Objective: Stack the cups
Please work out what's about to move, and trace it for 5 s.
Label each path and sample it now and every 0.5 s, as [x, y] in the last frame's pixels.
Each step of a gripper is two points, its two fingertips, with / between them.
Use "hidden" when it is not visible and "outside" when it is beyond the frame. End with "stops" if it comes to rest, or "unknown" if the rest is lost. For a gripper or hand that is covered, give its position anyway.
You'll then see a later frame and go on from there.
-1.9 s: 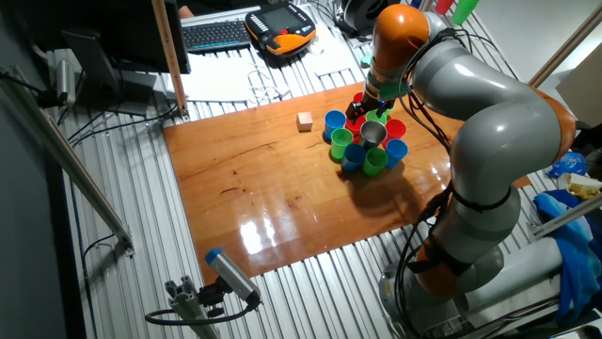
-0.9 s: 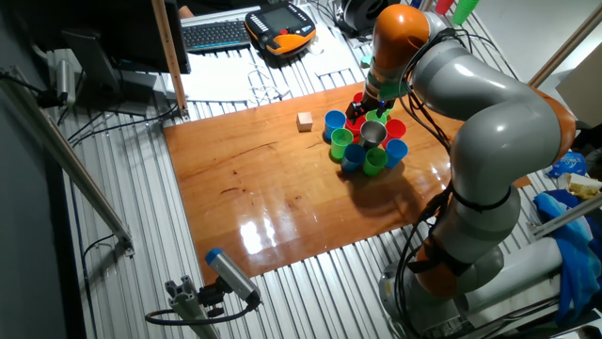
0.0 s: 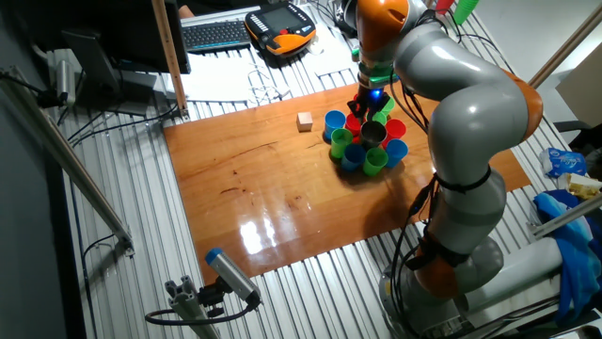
gripper: [358, 123]/[367, 120] [363, 122]/[363, 122] [363, 122]/[363, 122] [363, 122]/[363, 122] [363, 122]/[363, 122] [363, 122]/[363, 122] [370, 129]/[373, 128] [376, 132]/[378, 131] stops

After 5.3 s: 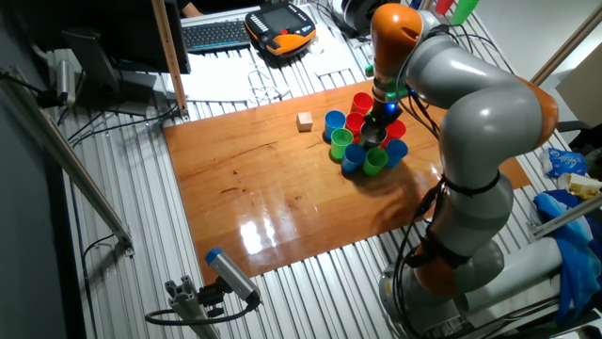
gripper: [376, 134]/[378, 134] [379, 140]/[381, 139] [378, 145]/[385, 142] [378, 150]/[385, 147] stops

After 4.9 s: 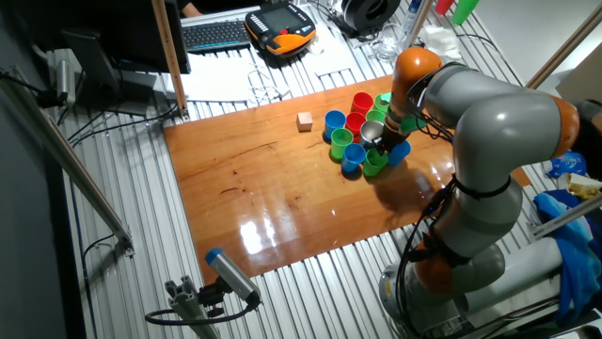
green plastic cup: [374, 162] [374, 162] [374, 162] [374, 162] [374, 162] [373, 158] [373, 154] [373, 151] [373, 148] [370, 147] [367, 147]
gripper: [378, 152]/[385, 150] [378, 154]/[385, 152] [377, 156]/[384, 154] [377, 157]/[383, 155] [380, 155]/[380, 155] [381, 150]/[382, 149] [381, 147]/[381, 147] [381, 144]/[382, 143] [382, 141]/[382, 140] [382, 138]/[382, 138] [376, 140]/[377, 140]

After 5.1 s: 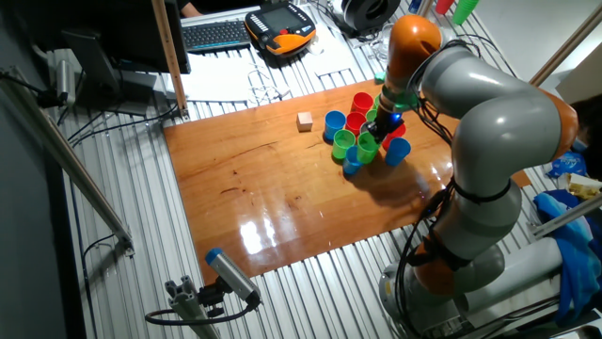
green plastic cup: [367, 147] [361, 151] [357, 153] [357, 155] [356, 159] stops
gripper: [375, 141]/[375, 141] [368, 145]/[369, 145] [366, 147]/[366, 147] [366, 148]/[366, 147] [364, 150]/[366, 150] [364, 153]/[367, 153] [363, 154]/[366, 154] [360, 153]/[368, 152] [362, 154]/[369, 153] [361, 158]/[368, 156] [362, 158]/[364, 157]

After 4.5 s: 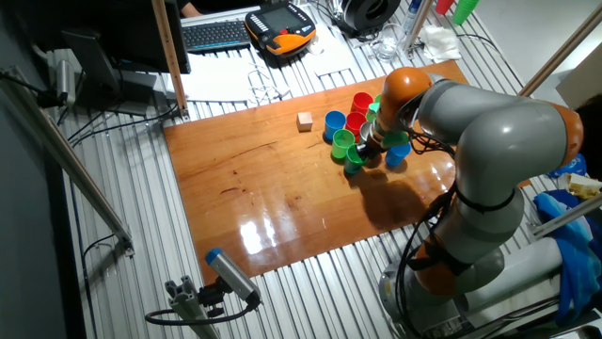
green plastic cup: [355, 158] [354, 160] [352, 161] [350, 153] [353, 147] [356, 143] [357, 142] [357, 141] [356, 138] [353, 133] [349, 133]
blue plastic cup: [354, 160] [353, 162] [351, 162] [349, 154] [352, 149] [355, 145] [356, 144] [356, 143] [355, 140] [352, 135] [349, 134]
gripper: [361, 157]/[369, 156] [362, 158]/[364, 157] [361, 158]/[362, 158] [358, 152]/[359, 152] [363, 142]/[364, 142] [366, 140]/[367, 140] [366, 140]/[367, 140] [366, 140]/[367, 140] [366, 137]/[367, 138] [363, 131]/[364, 132] [360, 131]/[361, 131]

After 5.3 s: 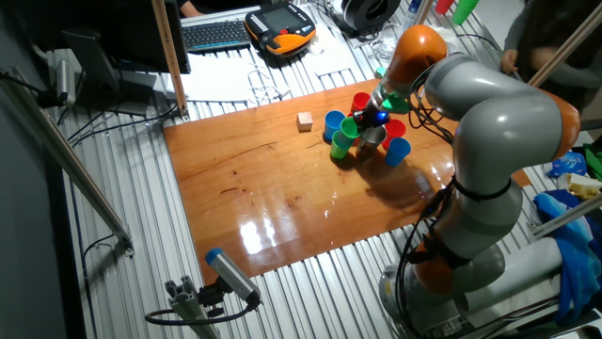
green plastic cup: [348, 132] [344, 137] [342, 139] [341, 141] [341, 142] [340, 142] [339, 142] [339, 142] [338, 142] [337, 144] [340, 140]
blue plastic cup: [347, 134] [343, 138] [341, 141] [340, 142] [340, 143] [339, 143] [339, 143] [339, 143] [338, 143] [336, 145] [340, 142]
gripper: [357, 130]/[358, 130] [354, 133]/[355, 133] [349, 136]/[352, 136] [346, 135]/[352, 135] [345, 137]/[353, 138] [345, 136]/[352, 137] [345, 140]/[353, 141] [345, 143]/[353, 144] [343, 143]/[350, 144] [345, 145]/[348, 145] [348, 141]/[350, 141]

